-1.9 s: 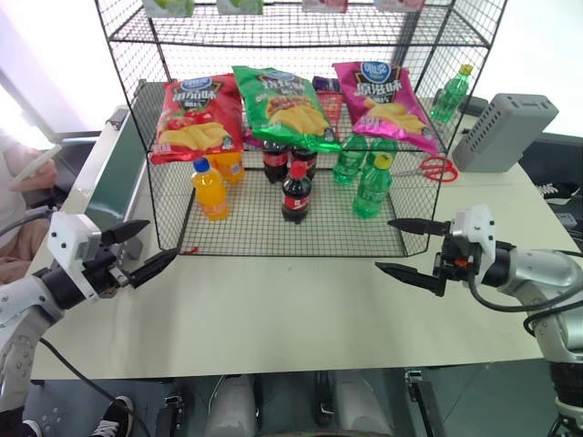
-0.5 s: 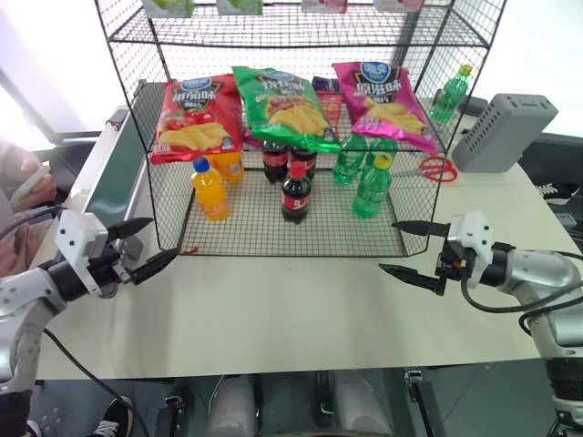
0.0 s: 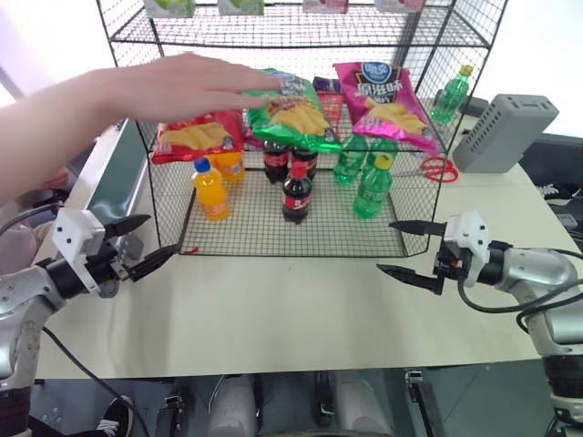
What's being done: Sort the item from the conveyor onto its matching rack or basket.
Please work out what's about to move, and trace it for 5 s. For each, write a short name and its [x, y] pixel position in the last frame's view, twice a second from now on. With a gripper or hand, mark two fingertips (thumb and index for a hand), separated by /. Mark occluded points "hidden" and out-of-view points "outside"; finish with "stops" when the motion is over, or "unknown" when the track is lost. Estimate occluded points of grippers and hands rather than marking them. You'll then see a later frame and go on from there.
pink chip bag: [383, 106] [383, 106] [323, 150] [144, 103] [125, 98] [153, 111] [130, 130] [115, 161] [99, 192] [83, 227] [73, 253]
left gripper: [151, 216]/[179, 246] [154, 218]/[180, 249] [156, 222]/[180, 253] [158, 223]/[185, 253] [162, 223]/[189, 253] [160, 228]/[187, 255] [141, 240]/[168, 267] [100, 246]/[128, 277] [59, 252]/[88, 287] [36, 256]/[64, 291] [48, 253]/[60, 283]
right gripper: [388, 224]/[375, 265] [389, 226]/[376, 265] [388, 229]/[375, 269] [386, 225]/[374, 265] [383, 224]/[372, 265] [377, 222]/[367, 264] [359, 221]/[350, 263] [332, 236]/[327, 281] [304, 251]/[304, 298] [286, 259]/[288, 306] [288, 256]/[288, 302]
hand on the left: [266, 101]/[283, 84] [372, 94]/[379, 77] [321, 117]/[331, 98] [127, 80]/[135, 62] [118, 90]/[128, 71] [147, 109]/[161, 90] [76, 124]/[102, 106] [53, 138]/[72, 133] [30, 153]/[43, 160] [17, 160]/[24, 175] [19, 161]/[28, 173]
hand on the right: [56, 170]/[68, 173] outside outside [56, 132]/[65, 158] outside outside [52, 158]/[63, 166] [45, 173]/[61, 179] [39, 188]/[59, 192] [35, 198]/[57, 201] [36, 198]/[59, 202]

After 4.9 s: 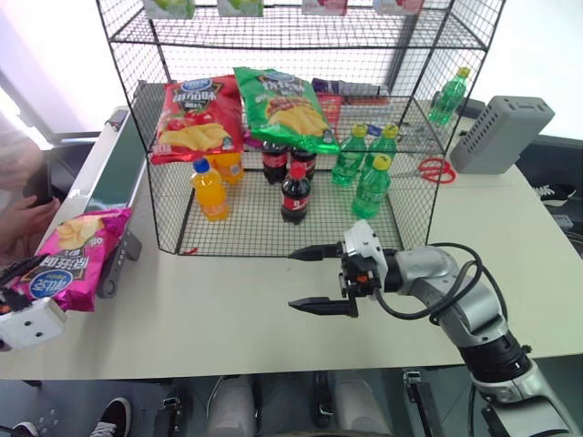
pink chip bag: [73, 259] [71, 232] [166, 262] [250, 276] [268, 249] [272, 248] [330, 226] [460, 84] [432, 111] [408, 102] [393, 96]
left gripper: [47, 255]/[60, 288] [53, 248]/[60, 266] [139, 271]/[136, 281] [218, 279]/[207, 282] [240, 248]/[229, 254] [242, 245]/[231, 251] [228, 233]/[221, 243] [240, 210]/[248, 230] [243, 208]/[255, 235] [245, 199]/[262, 229] [247, 196]/[266, 228]
right gripper: [288, 257]/[288, 303] [289, 251]/[288, 299] [306, 259]/[314, 296] [324, 267]/[336, 296] [332, 267]/[336, 298] [326, 284]/[319, 293] [366, 273]/[361, 277] [454, 146]/[448, 150] [486, 127]/[478, 140] [455, 115]/[452, 124] [435, 109]/[434, 116]
hand on the left: [18, 162]/[26, 175] [23, 159]/[36, 167] [28, 161]/[40, 168] [32, 161]/[43, 168] [31, 161]/[42, 168] [32, 162]/[43, 168] [35, 162]/[44, 168] [33, 162]/[43, 168] [32, 163]/[42, 168] [26, 164]/[36, 171] [24, 165]/[34, 172]

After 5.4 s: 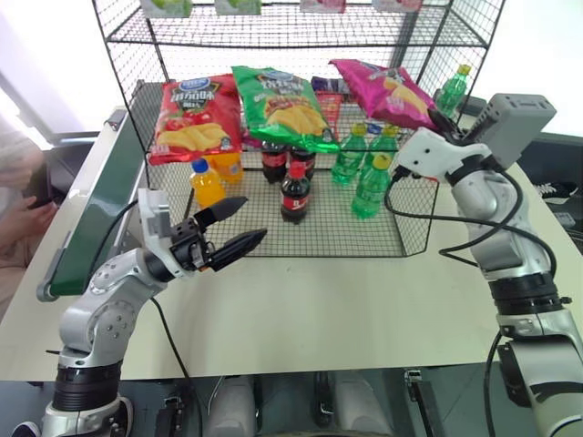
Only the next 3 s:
pink chip bag: [387, 94] [379, 100] [379, 109] [381, 109] [376, 105] [368, 101] [367, 96]
right gripper: [427, 108]/[425, 115] [440, 89]/[413, 128] [435, 93]/[397, 142] [423, 98]/[385, 144] [411, 110]/[387, 141] [405, 126]/[401, 133] [411, 112]/[406, 118]

